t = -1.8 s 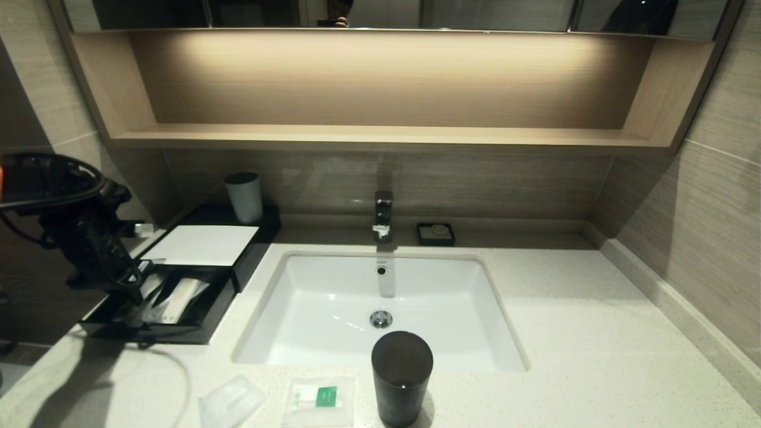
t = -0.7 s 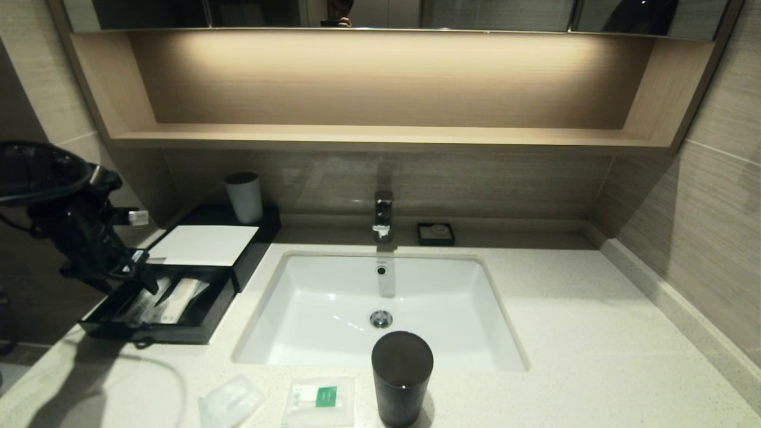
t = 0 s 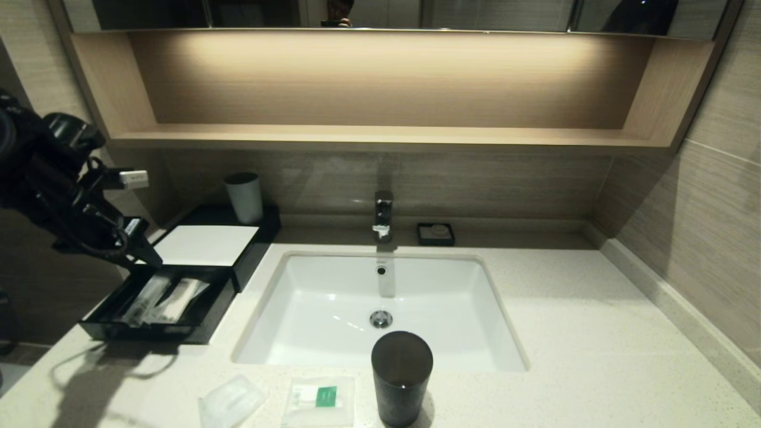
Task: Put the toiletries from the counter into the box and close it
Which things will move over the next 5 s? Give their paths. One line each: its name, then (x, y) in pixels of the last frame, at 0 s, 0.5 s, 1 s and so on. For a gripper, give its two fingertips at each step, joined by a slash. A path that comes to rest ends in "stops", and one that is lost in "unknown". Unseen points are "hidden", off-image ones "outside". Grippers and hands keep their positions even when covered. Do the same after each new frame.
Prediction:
robot's left gripper: (130, 265)/(159, 267) (167, 286)/(168, 286) (182, 334)/(184, 334) (176, 385)/(178, 385) (181, 406)/(183, 406) (167, 415)/(209, 414) (167, 418)/(227, 416) (172, 419)/(237, 417) (179, 418)/(246, 419) (188, 418)/(240, 419) (213, 420)/(215, 420)

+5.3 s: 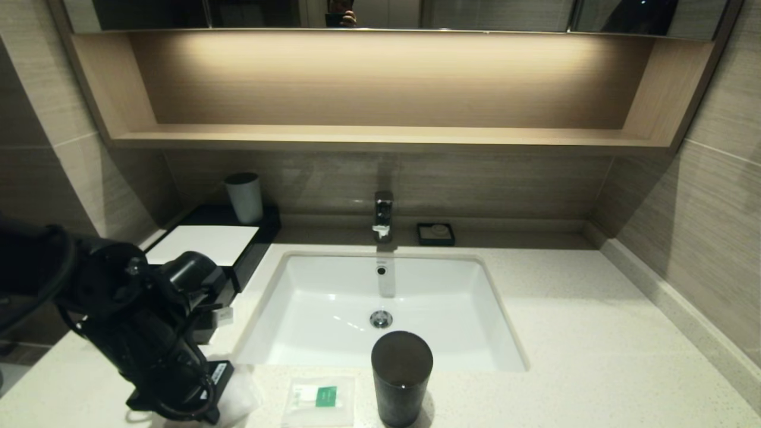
translucent white sachet: (228, 397) (220, 374) (199, 317) (184, 296) (187, 289) (192, 287) (197, 287) (201, 288) stops
robot's left gripper: (211, 419)/(213, 419) (203, 395)/(205, 396) (184, 337)/(186, 336) (168, 312)/(170, 311) (177, 307)/(179, 307) (184, 300)/(186, 299) (189, 300)/(190, 300) (193, 299)/(195, 298) (196, 304)/(197, 304) (200, 303)/(201, 303) (204, 298)/(205, 297)

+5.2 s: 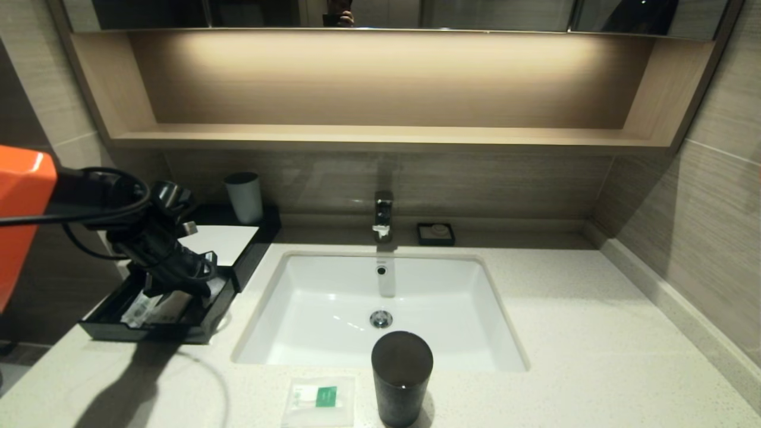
robot's left gripper: (206, 297)/(207, 297) (198, 299)/(223, 292) (185, 296)/(228, 284) (163, 284)/(217, 270) (151, 262)/(212, 247) (201, 265)/(230, 261) (221, 315)/(222, 315) (244, 367)/(246, 368) (286, 371)/(288, 371) (314, 377)/(316, 377) (316, 382)/(318, 382)

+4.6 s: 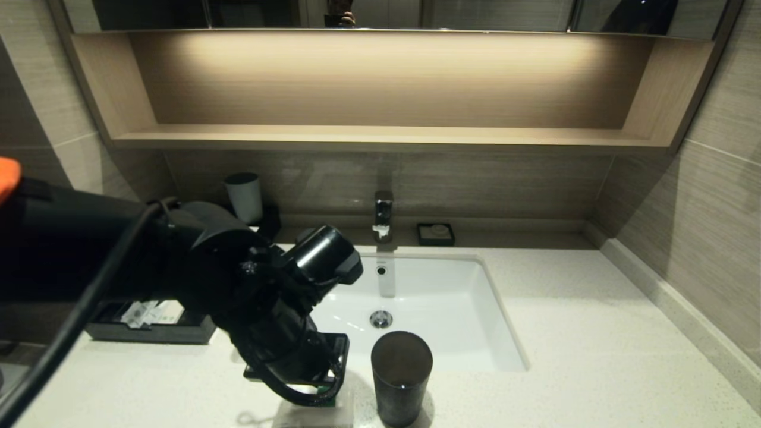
robot's left gripper: (317, 379)/(319, 379) (315, 385)/(317, 385) (315, 388)/(317, 388) (294, 386)/(335, 387) (282, 388)/(343, 390) (279, 387)/(346, 389) (278, 389)/(347, 390) stops

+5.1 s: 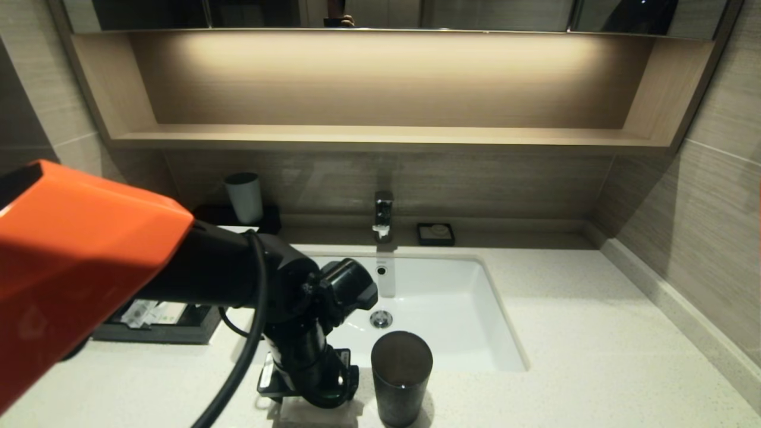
sachet with green label: (319, 402) (318, 400) (314, 392) (303, 371) (271, 337) (240, 303) (212, 275) (202, 276) (196, 282) (193, 284) (191, 287)
robot's left gripper: (279, 394)/(348, 395) (295, 395)/(332, 395) (300, 394)/(326, 395) (305, 376)/(308, 376) (279, 361)/(281, 361) (237, 310)/(239, 310) (210, 270)/(211, 269) (204, 272)/(206, 271) (201, 279)/(202, 278) (189, 283)/(190, 282) (195, 287)/(196, 287)

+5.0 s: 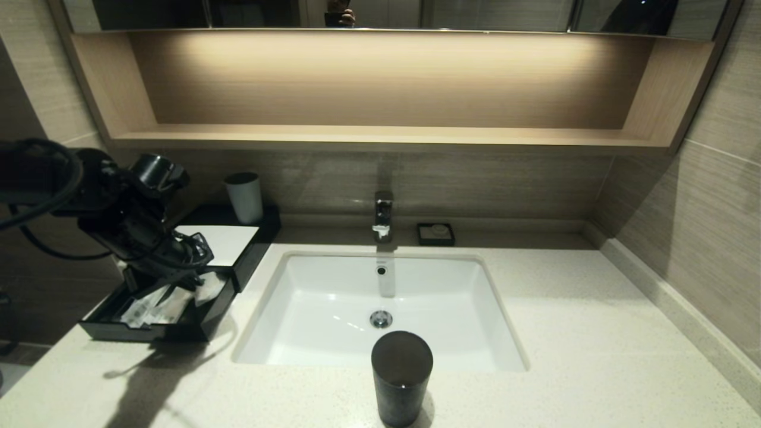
robot's left gripper: (195, 287)/(196, 287) (193, 292)/(195, 291) (193, 295)/(194, 294) (196, 297)/(198, 296) (193, 299)/(194, 298) (190, 300)/(197, 296) (171, 305)/(208, 284) (156, 294)/(207, 265) (156, 271)/(190, 252) (147, 287)/(149, 286) (122, 308)/(124, 307)

